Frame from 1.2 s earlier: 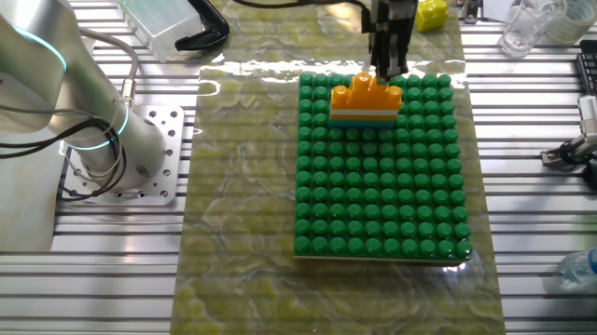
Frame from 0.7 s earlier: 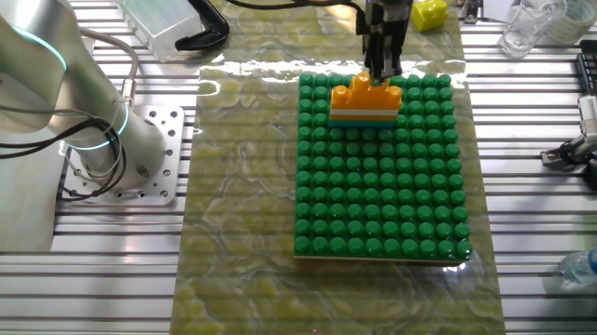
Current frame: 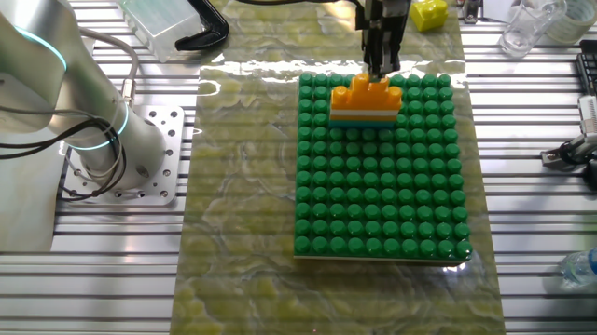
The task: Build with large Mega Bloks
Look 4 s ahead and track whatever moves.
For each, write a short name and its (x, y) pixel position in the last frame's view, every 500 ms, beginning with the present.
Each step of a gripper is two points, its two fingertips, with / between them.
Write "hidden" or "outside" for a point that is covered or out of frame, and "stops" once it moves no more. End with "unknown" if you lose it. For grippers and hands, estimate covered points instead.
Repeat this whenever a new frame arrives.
gripper: (374, 79)/(374, 79) (374, 81)/(374, 81) (374, 81)/(374, 81) (376, 76)/(376, 76) (378, 41)/(378, 41) (379, 21)/(379, 21) (379, 16)/(379, 16) stops

